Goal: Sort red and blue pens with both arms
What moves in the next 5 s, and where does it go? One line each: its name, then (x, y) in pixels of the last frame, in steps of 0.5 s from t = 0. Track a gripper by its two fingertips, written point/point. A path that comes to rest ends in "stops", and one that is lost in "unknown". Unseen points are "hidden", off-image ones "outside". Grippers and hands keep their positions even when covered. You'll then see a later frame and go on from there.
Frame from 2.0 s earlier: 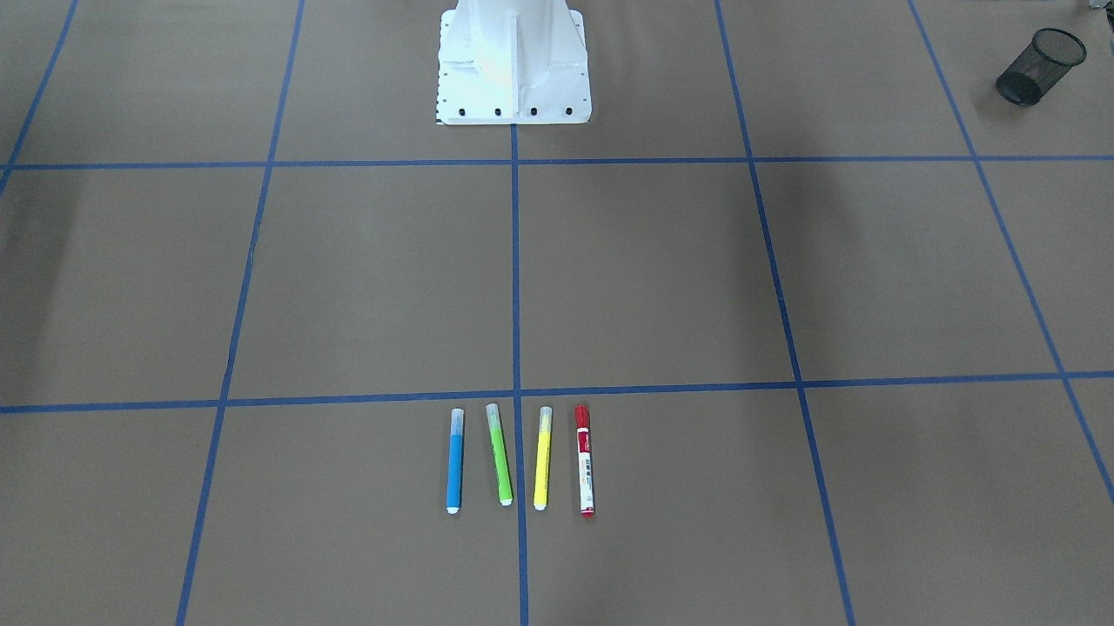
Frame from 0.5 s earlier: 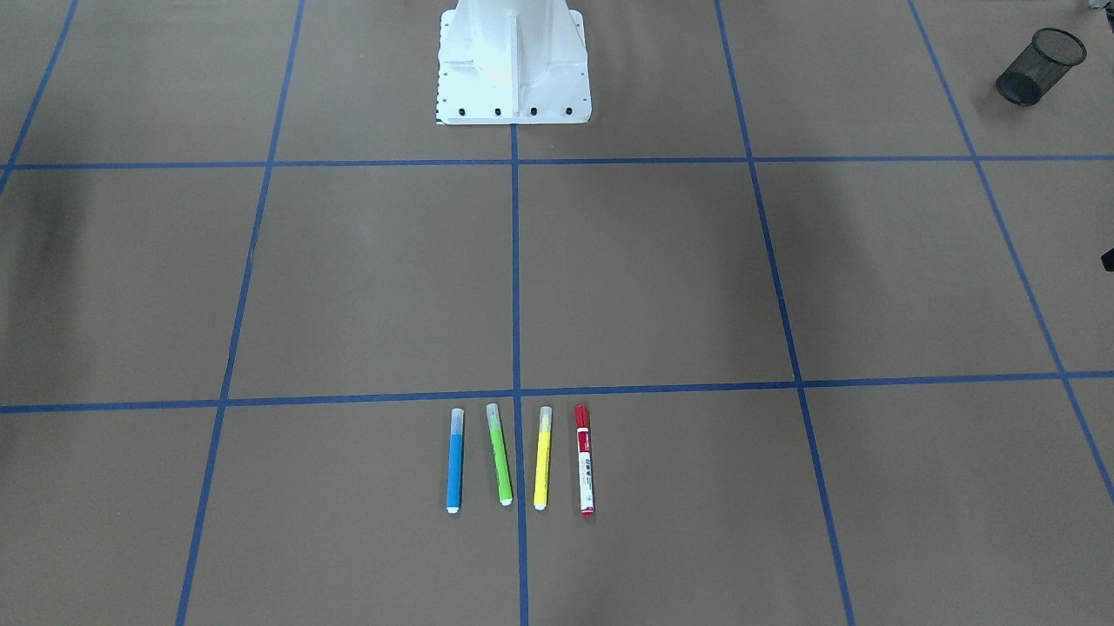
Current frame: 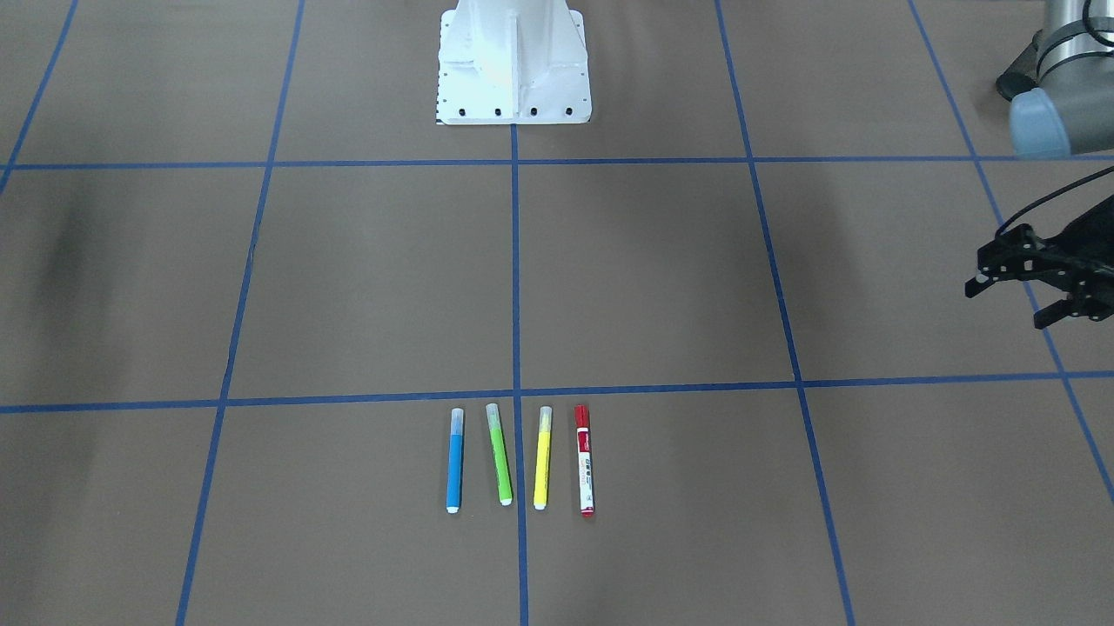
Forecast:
right gripper: (970, 292)/(1037, 320) (822, 315)/(886, 336) (725, 341)/(785, 356) (633, 367)/(689, 376) (599, 388)/(651, 393) (583, 407)/(632, 410) (567, 424)/(614, 426) (563, 423)/(607, 424) (559, 422)/(600, 422) (563, 421)/(595, 421) (568, 420)/(590, 420)

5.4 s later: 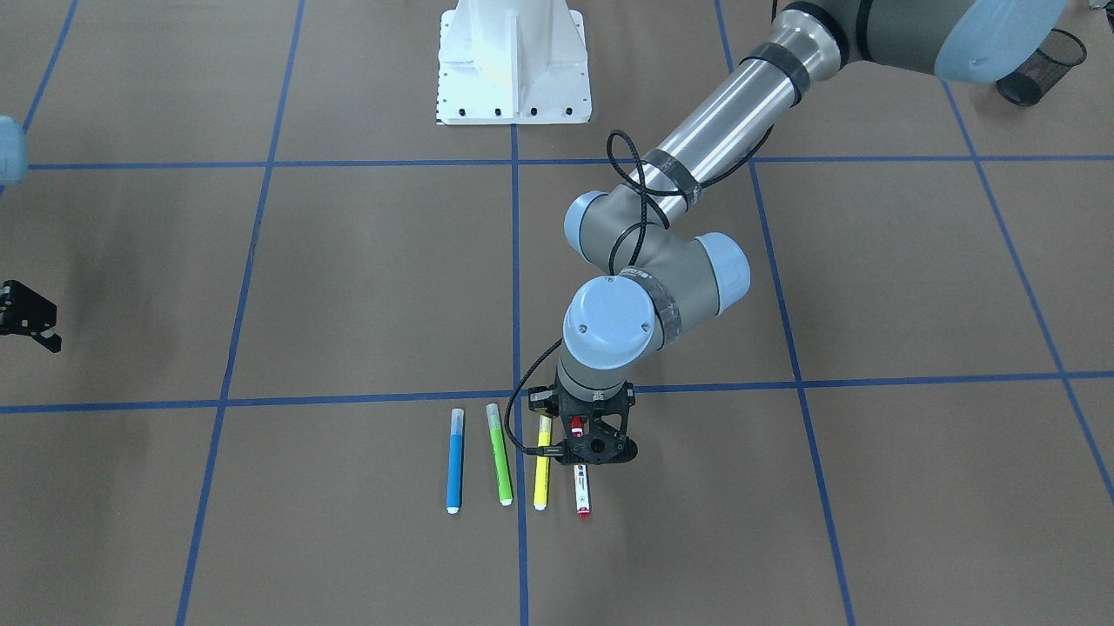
red and white marker pen: (581, 459) (619, 433) (656, 408) (682, 389) hidden hidden hidden hidden hidden hidden hidden
right gripper: (571, 419)/(587, 419) (608, 391)/(623, 391) (644, 364)/(660, 364) (670, 344)/(686, 344) outside outside outside outside outside outside outside

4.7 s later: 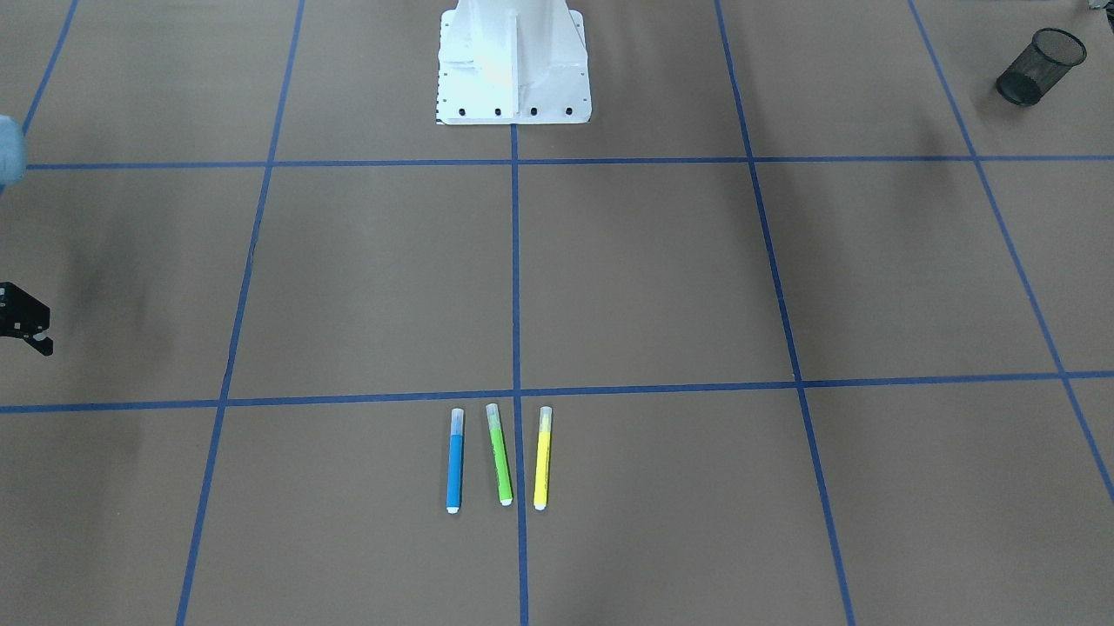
red and white marker pen: hidden hidden hidden hidden (1057, 7) (1054, 17) (1050, 32) (1046, 43) (1042, 53) (1038, 64) (1037, 66)

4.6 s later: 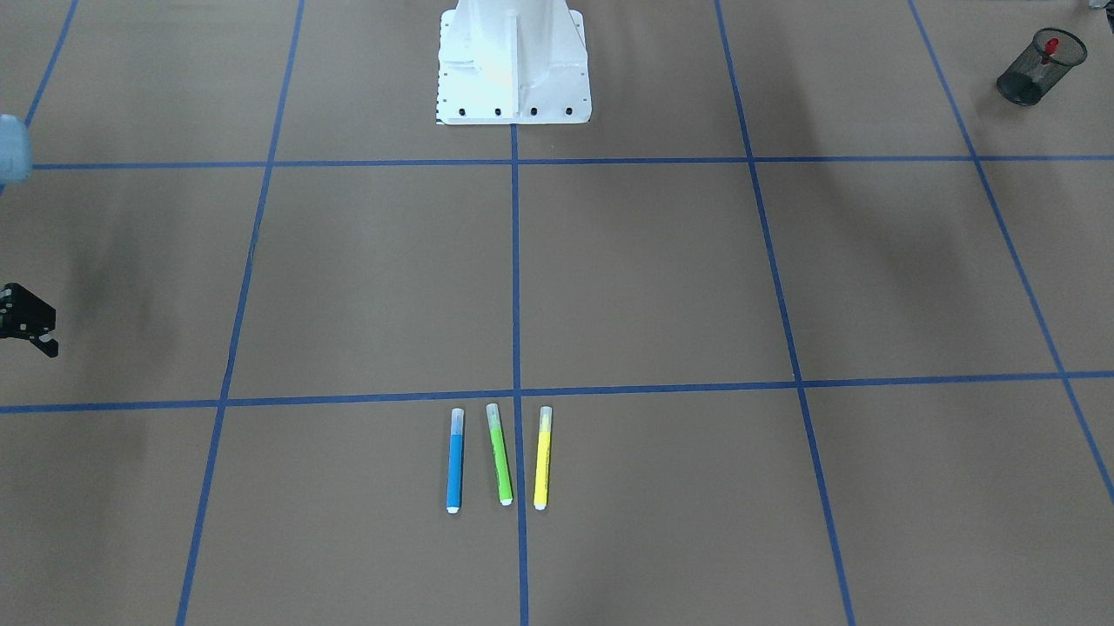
left gripper: (54, 355)/(0, 356) (57, 353)/(0, 355) (64, 352)/(4, 354) (71, 352)/(9, 354) (106, 355)/(42, 357) (245, 375)/(185, 377) (384, 395)/(328, 397) (458, 406)/(405, 407) (469, 407)/(417, 408) (480, 408)/(429, 409) (480, 412)/(435, 412)

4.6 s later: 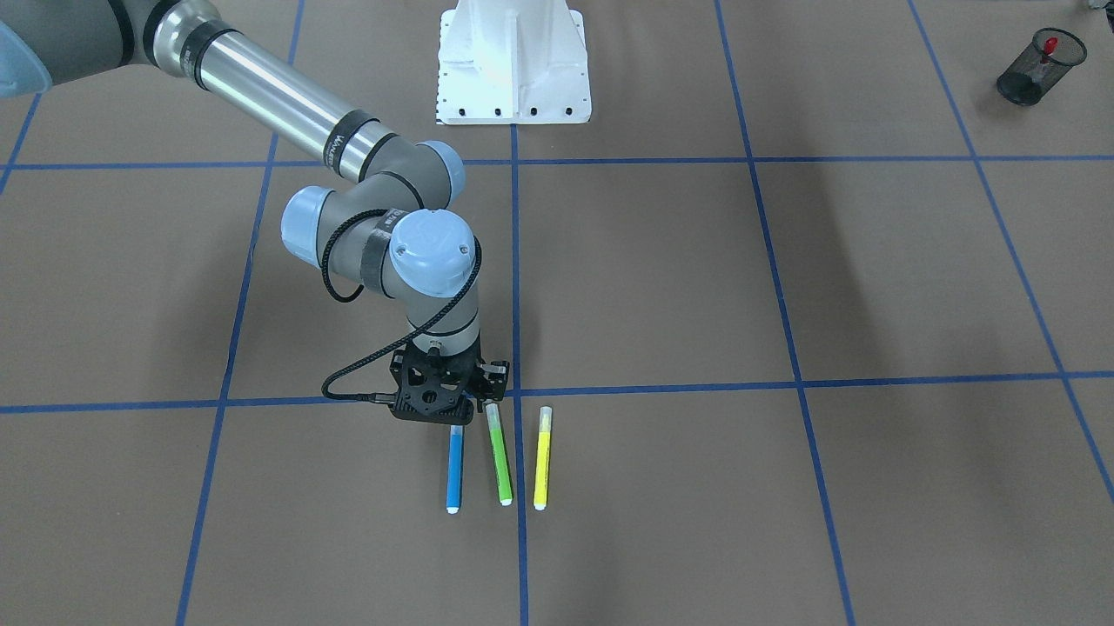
blue marker pen: (454, 461) (454, 461) (454, 461) (454, 461) (455, 461) (456, 461) (448, 462) (401, 457) (324, 445) hidden hidden
left gripper: (482, 409)/(432, 409) (479, 412)/(436, 412) (476, 416)/(439, 416) (473, 419)/(443, 419) (471, 419)/(447, 419) (469, 419)/(451, 419) (462, 419)/(446, 419) (417, 411)/(400, 411) (338, 396)/(321, 396) outside outside

